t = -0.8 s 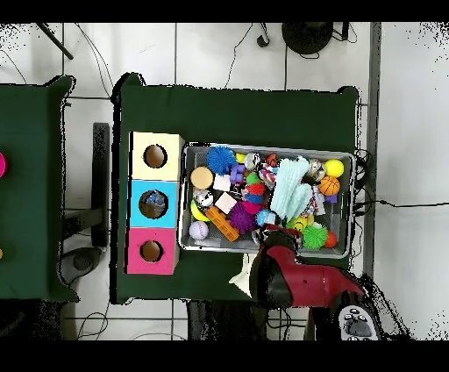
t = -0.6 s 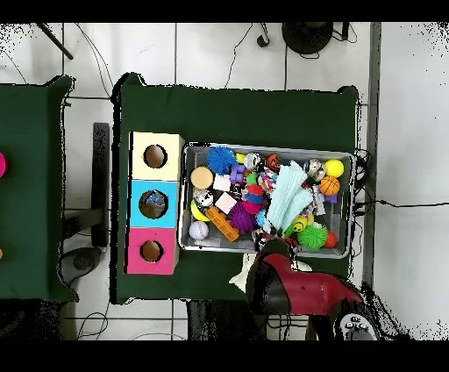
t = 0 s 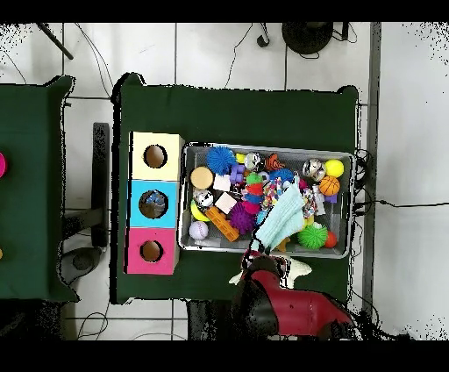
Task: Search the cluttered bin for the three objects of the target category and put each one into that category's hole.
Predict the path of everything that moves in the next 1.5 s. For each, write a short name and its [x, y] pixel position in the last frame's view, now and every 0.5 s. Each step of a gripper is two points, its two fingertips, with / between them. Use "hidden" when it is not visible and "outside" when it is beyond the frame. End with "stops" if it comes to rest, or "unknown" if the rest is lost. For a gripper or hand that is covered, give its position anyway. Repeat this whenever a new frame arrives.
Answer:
light blue cloth: [281, 216] [274, 230] stops
gripper: [268, 244]/[268, 244] [257, 257]/[257, 257] [253, 257]/[259, 259] [248, 252]/[261, 256]

